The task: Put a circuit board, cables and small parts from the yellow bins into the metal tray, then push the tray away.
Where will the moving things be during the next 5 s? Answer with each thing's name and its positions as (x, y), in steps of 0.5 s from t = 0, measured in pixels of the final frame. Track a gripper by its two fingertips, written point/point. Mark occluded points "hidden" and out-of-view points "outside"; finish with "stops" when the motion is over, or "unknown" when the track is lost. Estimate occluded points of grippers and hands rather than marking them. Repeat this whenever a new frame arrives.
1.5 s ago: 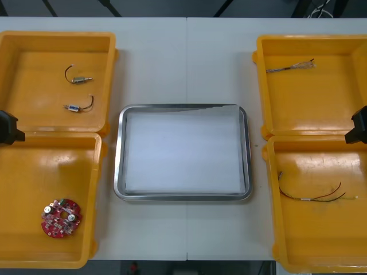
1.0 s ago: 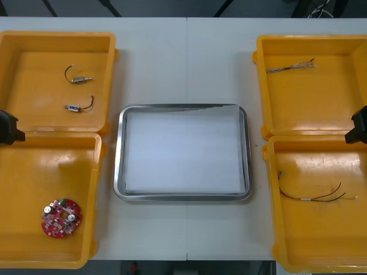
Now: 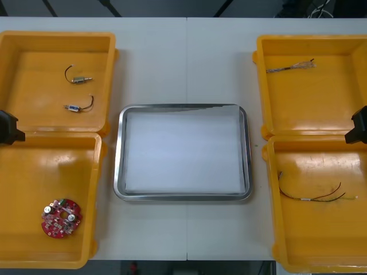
robot's left gripper: (24, 138)/(1, 142) (24, 138)/(1, 142) (24, 138)/(1, 142) (24, 138)/(1, 142) (24, 138)/(1, 142) (24, 138)/(1, 142) (26, 148)/(5, 152) (25, 173)/(3, 177) (37, 185)/(16, 187) (44, 196)/(24, 197) (47, 201)/(26, 200)
robot's right gripper: (346, 141)/outside (346, 141)/outside (346, 141)/outside (346, 141)/outside (346, 141)/outside (346, 148)/outside (345, 157)/(366, 153) (337, 168)/(352, 157) (328, 177)/(335, 160) (321, 190)/(325, 171) (310, 199)/(312, 180)

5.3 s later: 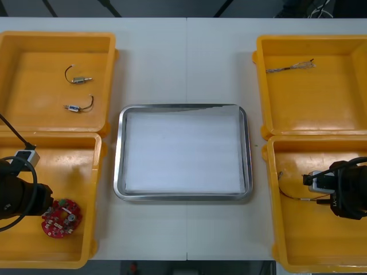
round red circuit board: (61, 218) (61, 218) (61, 219) (60, 219) (60, 219) (60, 219) (55, 215) (49, 210) (43, 205) (54, 185) (70, 161)
long red and black cable: (313, 195) (313, 195) (313, 195) (313, 195) (313, 195) (313, 194) (321, 191) (332, 187) (344, 182) (345, 174) (344, 165)
robot's left gripper: (52, 201)/(32, 201) (59, 205)/(40, 204) (57, 206)/(39, 206) (47, 214)/(27, 213) (47, 215)/(27, 214) (51, 215)/(31, 215) (48, 213)/(31, 213) (46, 210)/(40, 210) (36, 204)/(30, 205) (13, 170)/(6, 171) (11, 150)/(3, 151)
robot's right gripper: (316, 200)/(316, 181) (313, 208)/(312, 188) (311, 210)/(310, 191) (307, 210)/(307, 191) (305, 210)/(305, 192) (304, 199)/(304, 198) (302, 197)/(302, 197) (323, 189)/(323, 188) (345, 186)/(345, 186) (349, 181)/(349, 181) (344, 167)/(344, 167)

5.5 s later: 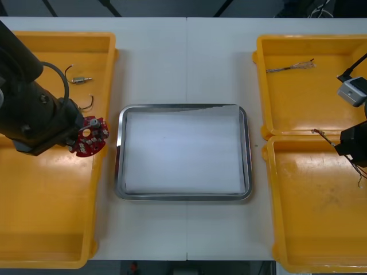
round red circuit board: (88, 136) (119, 149) (140, 162) (147, 171) (149, 172) stops
long red and black cable: (343, 155) (344, 152) (343, 152) (343, 152) (343, 152) (343, 152) (342, 153) (325, 156) (287, 156) (245, 156) (213, 159)
robot's left gripper: (74, 138)/(67, 143) (107, 148)/(101, 151) (128, 162)/(122, 165) (136, 172)/(130, 175) (140, 174)/(134, 177) (146, 167)/(129, 177) (132, 146)/(113, 158) (85, 106)/(67, 124) (48, 75)/(34, 95) (23, 50)/(15, 70) (48, 47)/(43, 66)
robot's right gripper: (337, 151)/(337, 151) (338, 148)/(338, 148) (337, 148)/(338, 148) (337, 148)/(338, 148) (337, 148)/(338, 148) (337, 148)/(338, 148) (336, 149)/(336, 149) (316, 152)/(316, 152) (280, 154)/(280, 154) (230, 152)/(230, 152) (204, 160)/(204, 160)

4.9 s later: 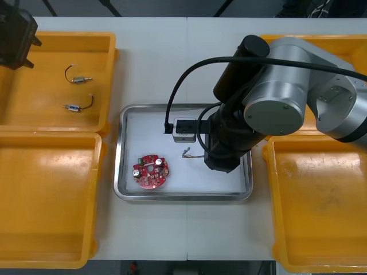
long red and black cable: (215, 156) (206, 166) (201, 171) stops
small brass solenoid with wire: (78, 78) (78, 78) (78, 78) (78, 79) (77, 79) (76, 79) (76, 80) (74, 81) (72, 82) stops
robot's left gripper: (40, 47)/(34, 66) (61, 53)/(57, 70) (76, 66)/(72, 82) (78, 70)/(75, 87) (81, 70)/(78, 86) (81, 78)/(77, 93) (79, 79)/(73, 94) (79, 80)/(72, 95) (75, 78)/(68, 92) (76, 77)/(69, 92) (79, 82)/(70, 96)
robot's right gripper: (207, 156)/(207, 155) (200, 170)/(200, 170) (197, 181)/(197, 170) (211, 169)/(213, 151) (229, 138)/(240, 122) (253, 103)/(271, 94) (273, 82)/(293, 78) (284, 76)/(303, 73) (293, 63)/(310, 57) (293, 58)/(306, 46) (288, 66)/(300, 53)

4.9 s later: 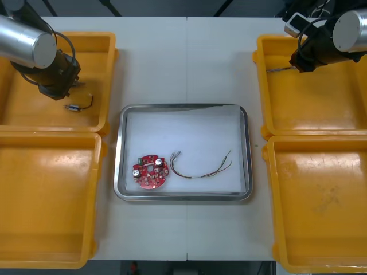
small brass solenoid with wire: (72, 82) (70, 84) (71, 87) (79, 86) (87, 86) (95, 86) (122, 107) (149, 127) (152, 132) stops
robot's left gripper: (78, 80)/(70, 94) (77, 85)/(72, 94) (78, 90)/(75, 94) (75, 76)/(72, 80) (78, 81)/(74, 85) (100, 89)/(98, 95) (135, 110)/(132, 115) (154, 130)/(151, 134) (157, 135)/(153, 139) (160, 130)/(149, 142) (153, 124)/(140, 139)
robot's right gripper: (291, 63)/(302, 50) (288, 73)/(300, 60) (285, 73)/(297, 61) (283, 72)/(294, 61) (286, 70)/(286, 70) (286, 71)/(286, 71) (283, 55)/(297, 48) (292, 61)/(307, 57) (292, 63)/(307, 61) (295, 67)/(310, 65) (300, 70)/(304, 69)

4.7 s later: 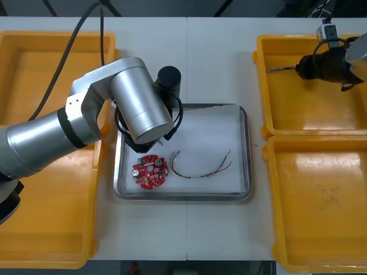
short twisted multicolour cable: (292, 68) (291, 67) (292, 76) (294, 90) (294, 94) stops
small silver-blue solenoid with wire: hidden (76, 107) (76, 107) (76, 107) (76, 107) (76, 107) (76, 107) (76, 107) (77, 107) (66, 98) (61, 90)
robot's left gripper: (160, 131)/(148, 143) (133, 108)/(121, 125) (86, 69)/(79, 88) (71, 74)/(62, 90) (72, 91)/(63, 106) (72, 95)/(64, 109) (81, 105)/(72, 119) (83, 106)/(77, 116) (80, 108)/(78, 113) (70, 98)/(67, 102) (58, 90)/(54, 94)
robot's right gripper: (296, 69)/(310, 68) (301, 70)/(302, 70) (302, 78)/(303, 78) (301, 97)/(301, 97) (303, 99)/(315, 94) (300, 91)/(312, 83) (278, 95)/(289, 85) (280, 95)/(291, 86) (280, 98)/(290, 89) (279, 99)/(289, 89) (282, 95)/(286, 91)

